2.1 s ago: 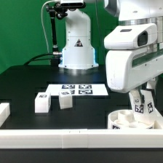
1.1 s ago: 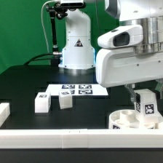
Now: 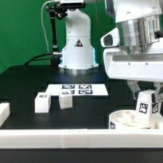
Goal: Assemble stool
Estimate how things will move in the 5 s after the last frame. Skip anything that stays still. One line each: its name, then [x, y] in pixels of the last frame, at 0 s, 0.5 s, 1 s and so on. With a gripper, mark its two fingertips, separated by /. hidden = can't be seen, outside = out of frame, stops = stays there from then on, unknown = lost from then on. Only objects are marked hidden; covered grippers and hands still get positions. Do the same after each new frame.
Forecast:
gripper: [141, 99]/[155, 101] [145, 99]/[155, 102] [148, 100]/[151, 103] [153, 100]/[147, 104] [155, 99]/[144, 105] [155, 91]/[147, 97] [146, 95]/[154, 97] [143, 95]/outside [140, 96]/outside [127, 92]/[157, 87] [120, 91]/[150, 86]

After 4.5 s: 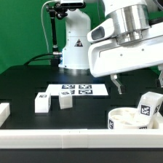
gripper: [127, 92]/[157, 87] [120, 91]/[150, 86] [73, 92]/[102, 88] [70, 95]/[98, 92] [53, 97]/[79, 96] [60, 97]/[86, 95] [62, 90]/[88, 86] [63, 86]/[89, 84] [64, 88]/[89, 85] [57, 92]/[81, 88] [58, 92]/[82, 87]

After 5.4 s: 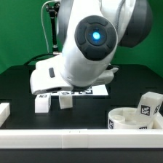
white tagged stool leg: [65, 99] [65, 99] [65, 99] hidden hidden hidden hidden [83, 78] [89, 78] [89, 82] [85, 87]
gripper: [55, 91]/[78, 87] [57, 93]/[80, 88] [58, 98]/[81, 94] [57, 103]/[79, 98] [61, 103]/[75, 100] [63, 102]/[73, 99] [74, 85]/[86, 82] [77, 83]/[89, 80] [86, 81]/[99, 77] [81, 83]/[95, 80] [78, 82]/[91, 79]

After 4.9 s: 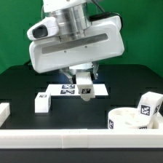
white tagged stool leg: [85, 86] [83, 90] [89, 88] [93, 87] [102, 88] [112, 89] [115, 94] [114, 97] [115, 97] [115, 98] [115, 100]
gripper: [77, 83]/[91, 80] [75, 82]/[90, 80] [76, 75]/[90, 74] [83, 77]/[98, 75] [100, 75]/[116, 72] [104, 76]/[120, 73] [106, 83]/[122, 80] [104, 87]/[120, 85] [106, 86]/[122, 84] [106, 87]/[122, 85] [107, 89]/[122, 87]

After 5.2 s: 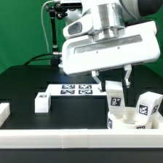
round white stool seat: [130, 120] [126, 121] [121, 121] stops
white tagged stool leg: [147, 109] [143, 109] [139, 109] stops
white tagged stool leg: [115, 101] [110, 102] [105, 104] stops
gripper: [106, 91]/[122, 88] [103, 92]/[118, 91] [97, 91]/[116, 90] [94, 82]/[125, 78] [93, 77]/[125, 72] [94, 80]/[125, 74] [97, 80]/[127, 72] [98, 78]/[127, 72] [99, 79]/[121, 73] [103, 80]/[114, 75] [106, 86]/[110, 81]

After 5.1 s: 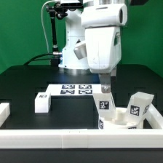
round white stool seat: [121, 121] [121, 121] [121, 121] [121, 122] [121, 123] [122, 123] [123, 122] [127, 122] [131, 122] stops
white tagged stool leg: [139, 109] [138, 109] [138, 109] [139, 110] [140, 111] [141, 111] [142, 110] [146, 110] [149, 110] [150, 110] [150, 111]
white tagged stool leg: [104, 104] [104, 104] [104, 103] [104, 103] [107, 103] [109, 104] [110, 104] [115, 104] [119, 104] [122, 104] [124, 105]
gripper: [107, 89]/[111, 83] [105, 99]/[109, 91] [102, 97]/[105, 93] [101, 97]/[106, 93] [101, 97]/[111, 94] [99, 97]/[114, 94] [101, 97]/[117, 95] [109, 96]/[123, 96] [114, 95]/[124, 97] [116, 94]/[126, 97] [113, 88]/[136, 90]

